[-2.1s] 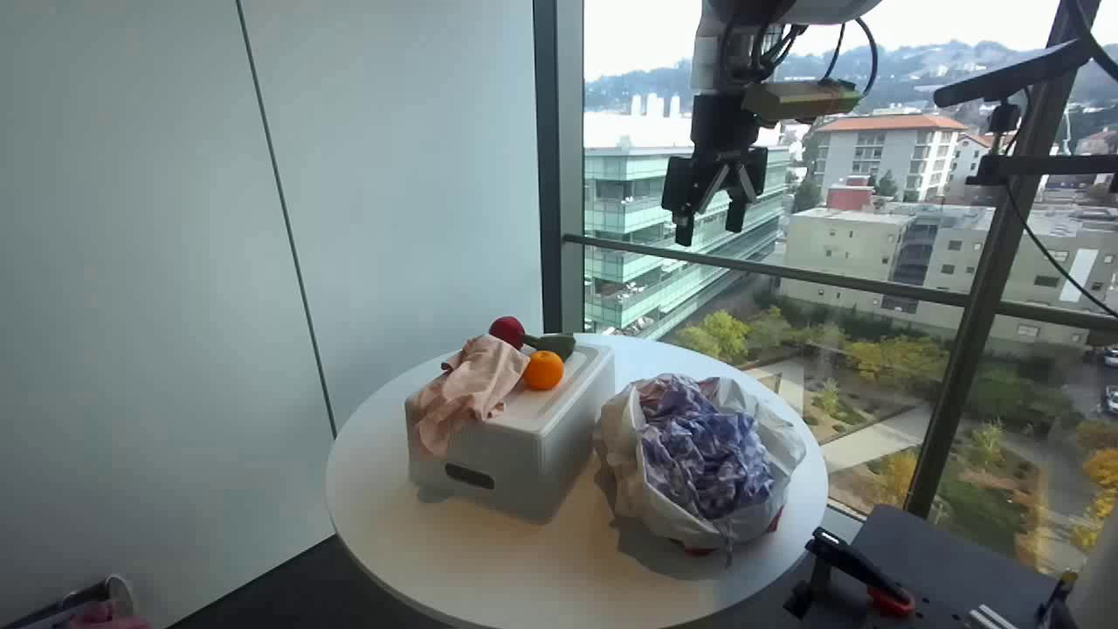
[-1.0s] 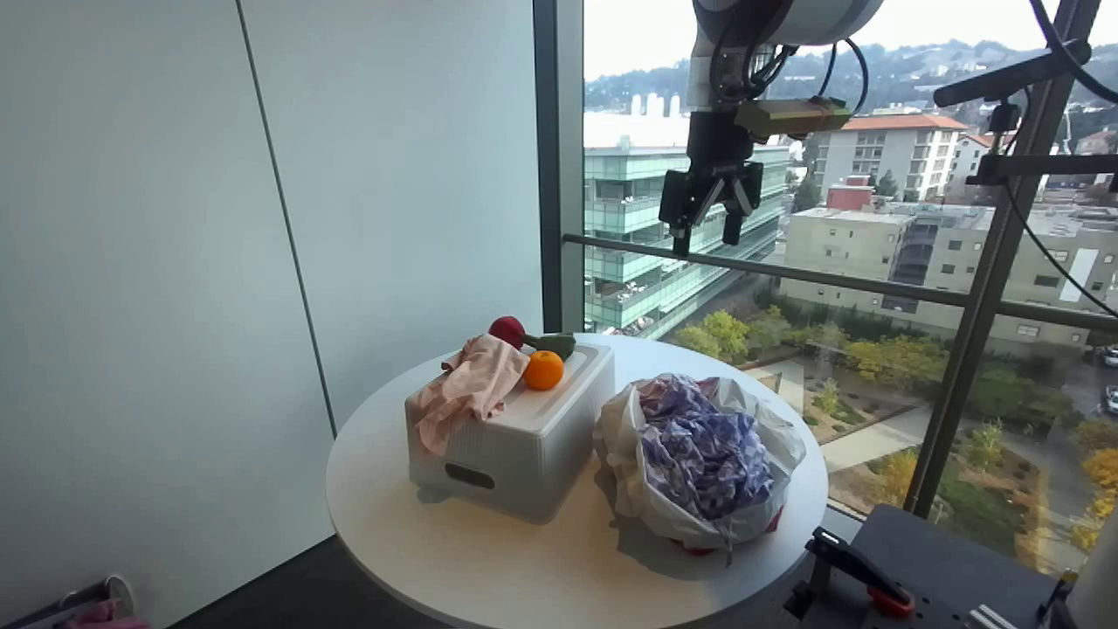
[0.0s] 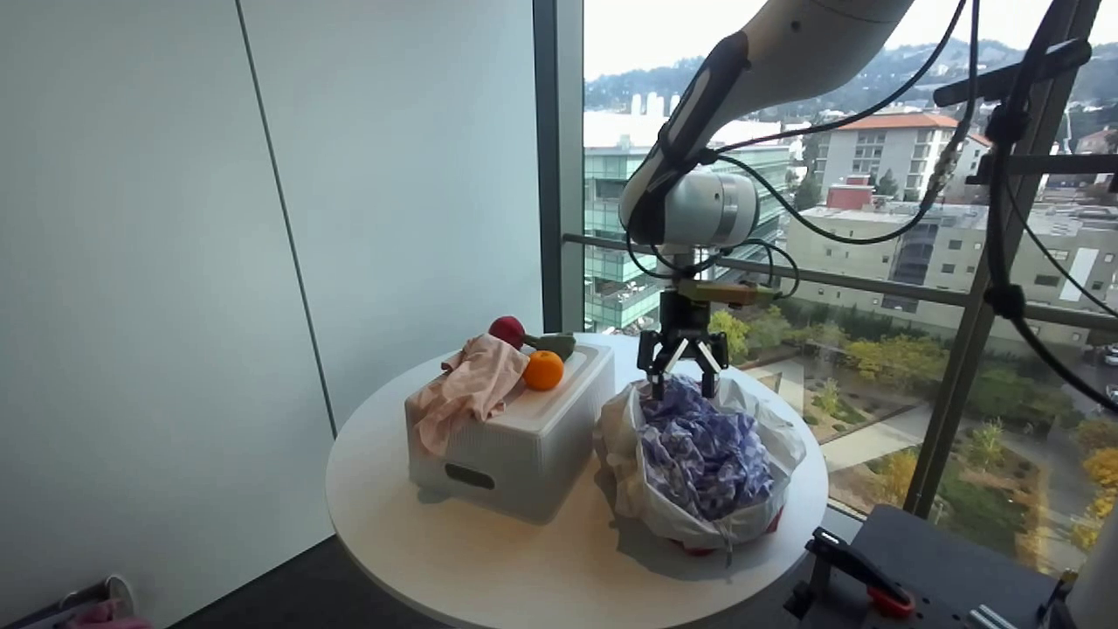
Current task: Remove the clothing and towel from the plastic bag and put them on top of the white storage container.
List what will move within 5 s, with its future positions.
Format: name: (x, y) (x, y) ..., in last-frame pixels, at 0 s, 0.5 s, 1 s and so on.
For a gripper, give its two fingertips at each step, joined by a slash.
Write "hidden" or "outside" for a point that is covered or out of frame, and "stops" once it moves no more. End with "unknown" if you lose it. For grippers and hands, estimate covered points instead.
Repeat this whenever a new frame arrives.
purple checkered garment: (702, 449) (703, 452) (705, 458) (705, 459) (710, 447) (726, 424) (767, 369) (786, 284) (689, 252) (592, 220) (553, 256)
gripper: (706, 398)/(660, 400) (722, 431)/(670, 432) (705, 445)/(672, 444) (691, 439)/(689, 439) (707, 414)/(705, 414) (749, 361)/(746, 361) (796, 269)/(794, 269) (818, 116)/(815, 116) outside (598, 43)/(596, 44) (520, 119)/(518, 120)

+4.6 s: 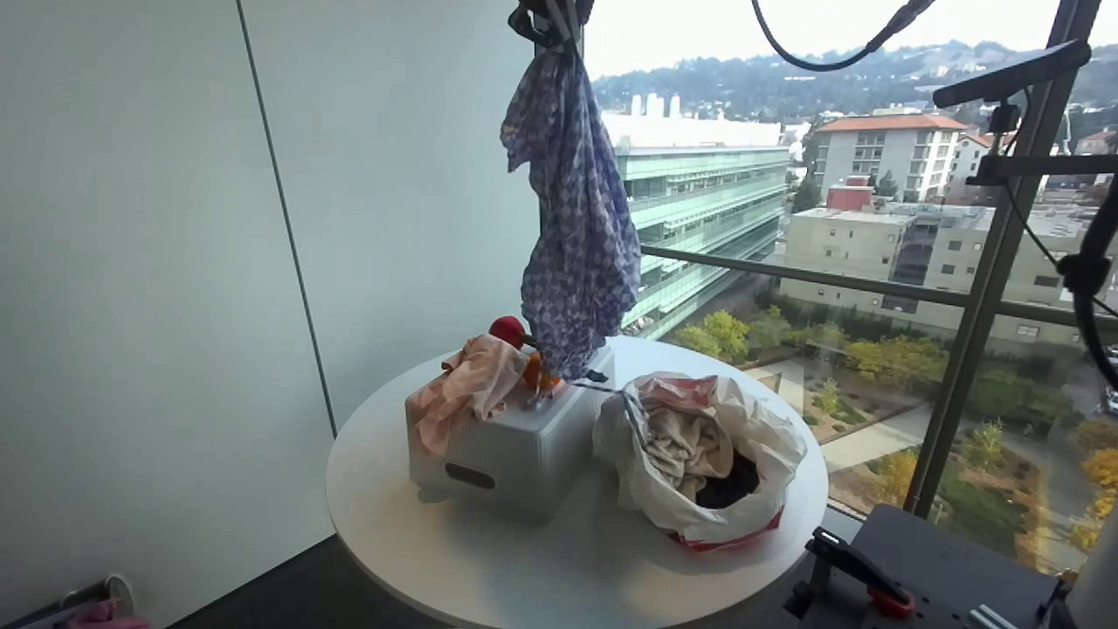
purple checkered garment: (573, 213) (548, 266) (522, 320) (525, 349) stops
gripper: (578, 57)/(576, 58) (512, 138)/(510, 139) (510, 225)/(509, 226) (523, 314)/(522, 315) (526, 295)/(512, 304) (562, 233)/(525, 243) (626, 292)/(584, 297) (677, 371)/(629, 371) (704, 412)/(653, 407) (704, 430)/(653, 424) (694, 446)/(655, 441)

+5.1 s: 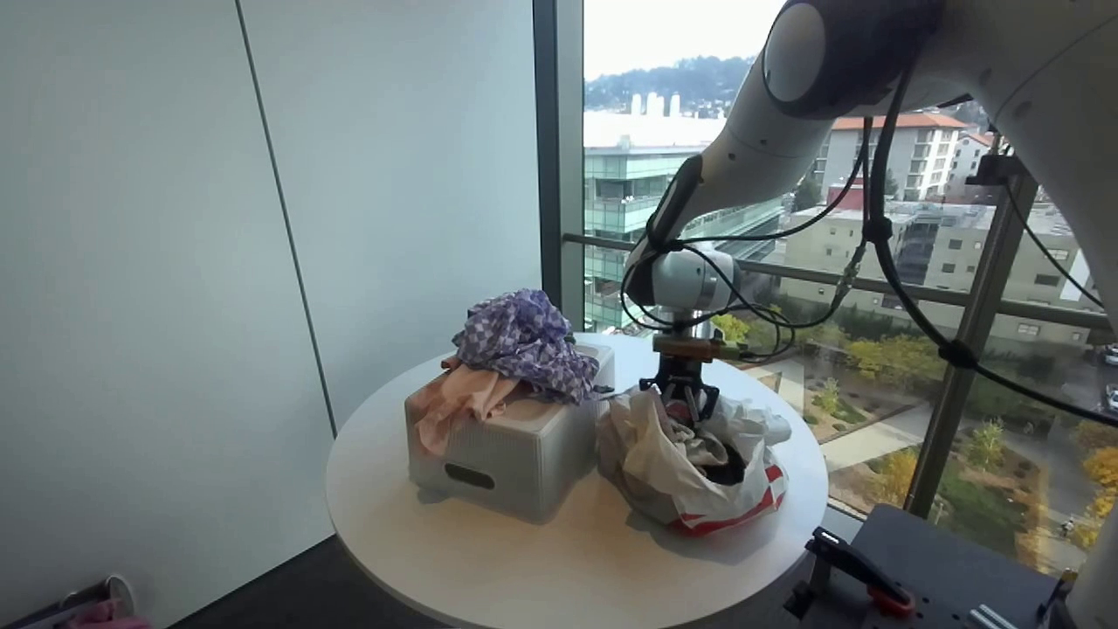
beige towel: (688, 447) (693, 441) (711, 423) (721, 353) (681, 294) (610, 269) (538, 244) (524, 271) (530, 315) stops
gripper: (690, 445)/(658, 441) (687, 433)/(677, 432) (722, 383)/(713, 384) (741, 289)/(731, 291) (734, 157)/(723, 160) (627, 60)/(617, 64) (538, 126)/(531, 130) (525, 243)/(518, 246) (524, 311)/(517, 315) (526, 255)/(496, 269) (562, 166)/(515, 181)

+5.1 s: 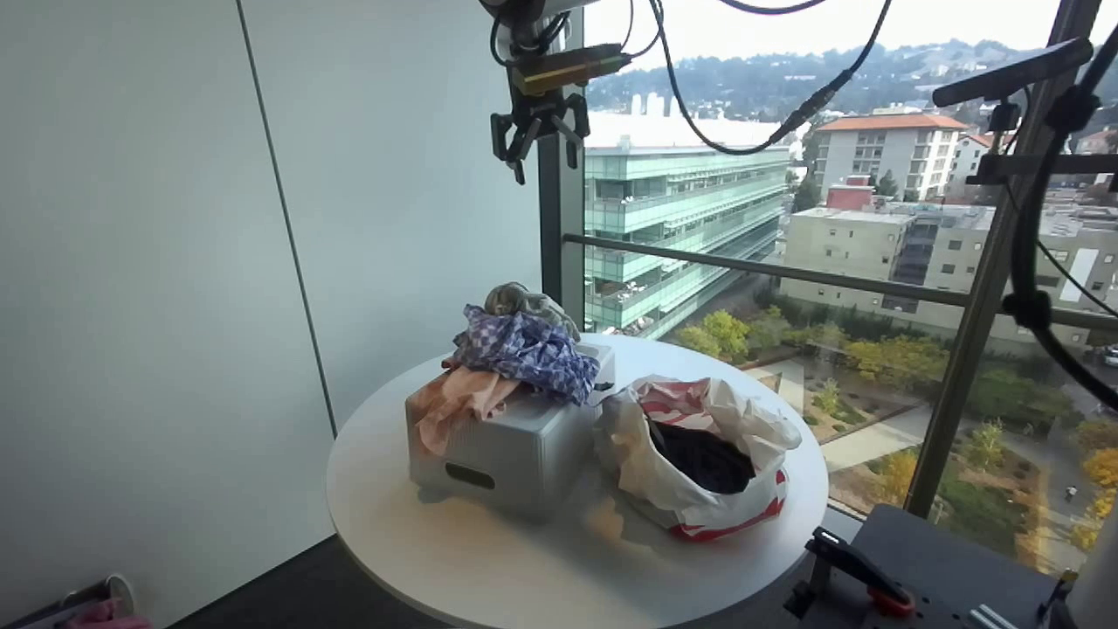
dark navy garment: (701, 460) (701, 460) (701, 460) (701, 460) (701, 460) (697, 455) (692, 450) (691, 448) (694, 439) (697, 426) (700, 414)
gripper: (573, 164)/(525, 178) (672, 217)/(620, 230) (705, 308)/(655, 318) (705, 386)/(654, 392) (710, 431)/(658, 431) (707, 462)/(657, 457) (692, 458)/(663, 455) (682, 456)/(676, 455) (693, 440)/(688, 439) (707, 413)/(701, 412) (706, 379)/(700, 377)

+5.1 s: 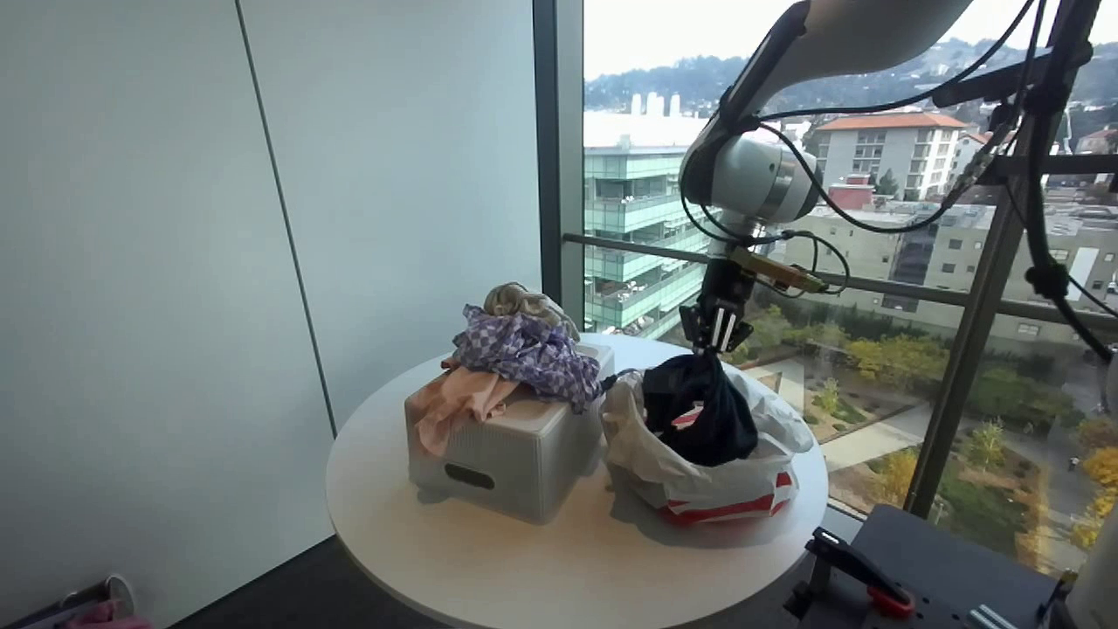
dark navy garment: (701, 412) (710, 382) (706, 326) (664, 271) (601, 226) (538, 180) (507, 230) (494, 286) (494, 322) stops
gripper: (705, 375)/(700, 374) (717, 327)/(712, 325) (717, 212)/(711, 211) (668, 73)/(661, 74) outside (528, 2)/(521, 6) (485, 121)/(480, 124) (503, 196)/(499, 198) (525, 290)/(521, 292) (535, 326)/(531, 329) (544, 305)/(526, 316)

